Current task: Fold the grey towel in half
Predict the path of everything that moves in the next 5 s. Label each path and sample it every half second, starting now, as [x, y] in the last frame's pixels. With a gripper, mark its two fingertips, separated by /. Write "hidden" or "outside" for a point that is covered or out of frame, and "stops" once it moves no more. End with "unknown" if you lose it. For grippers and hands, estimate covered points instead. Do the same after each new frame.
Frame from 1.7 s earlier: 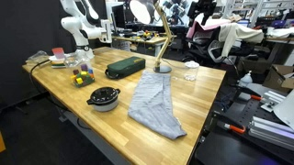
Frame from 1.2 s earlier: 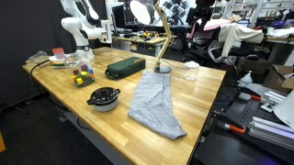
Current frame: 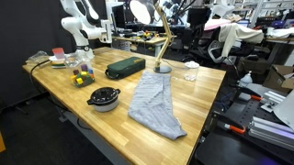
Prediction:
gripper: [194, 47]/[186, 53] [192, 54]/[185, 61] [192, 58]/[184, 65] [188, 75]/[175, 82] [181, 84]/[165, 89] [180, 84]/[164, 89] [172, 89]/[156, 94] [171, 97]/[155, 103] [167, 99]/[152, 105] [165, 99]/[151, 105] [166, 102]/[152, 109]

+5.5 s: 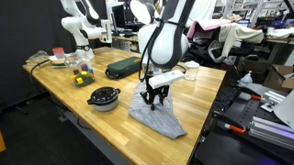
gripper: [161, 105]/[153, 109] [157, 107]/[155, 108] [155, 104]/[154, 104] [158, 100]/[156, 101] [161, 101]/[159, 102] [164, 97]/[154, 103] [168, 95]/[155, 104] [168, 98]/[157, 105] [163, 101]/[158, 104] [162, 101]/[158, 104] [160, 101]/[158, 103]

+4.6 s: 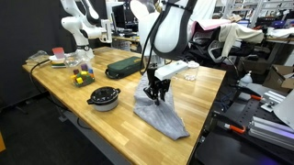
grey towel: [158, 106] [158, 106] [157, 104] [156, 102] [155, 97] [154, 92] [154, 92] [154, 91] [153, 85] [153, 82] [153, 82]
gripper: [162, 101]/[157, 104] [159, 102]/[158, 103] [159, 102]/[158, 103] [153, 93]/[152, 94] [149, 77]/[148, 78] [149, 69]/[148, 69] [149, 69]/[148, 69] [149, 68]/[148, 69] [147, 60]/[146, 60] [148, 57]/[148, 58] [148, 57]/[147, 58]

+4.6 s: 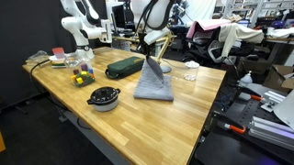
gripper: [148, 57]/[147, 58] [148, 58]/[148, 58] [150, 54]/[149, 55] [153, 58]/[152, 59] [152, 64]/[151, 65] [152, 65]/[148, 68] [152, 65]/[148, 68] [152, 65]/[148, 68] [152, 64]/[146, 69] [158, 68]/[148, 77] [159, 72]/[149, 80]

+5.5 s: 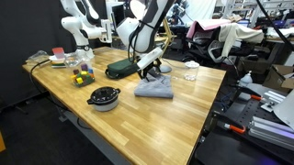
gripper: [159, 72]/[149, 80] [159, 71]/[149, 78] [168, 70]/[156, 75] [170, 69]/[158, 74] [170, 69]/[158, 74] [168, 68]/[158, 73] [166, 70]/[158, 76] [166, 70]/[158, 76] [165, 70]/[158, 76] [163, 69]/[161, 76] [161, 72]/[160, 79]

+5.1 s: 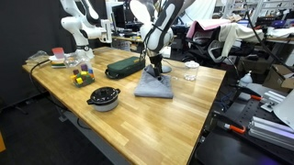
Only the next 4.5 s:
gripper: [161, 73]/[160, 79] [159, 73]/[158, 79] [159, 76]/[159, 79] [159, 76]/[159, 79] [158, 78]/[158, 78] [158, 78]/[158, 78] [158, 74]/[158, 74] [158, 69]/[158, 70] [161, 64]/[161, 65] [158, 65]/[158, 66]

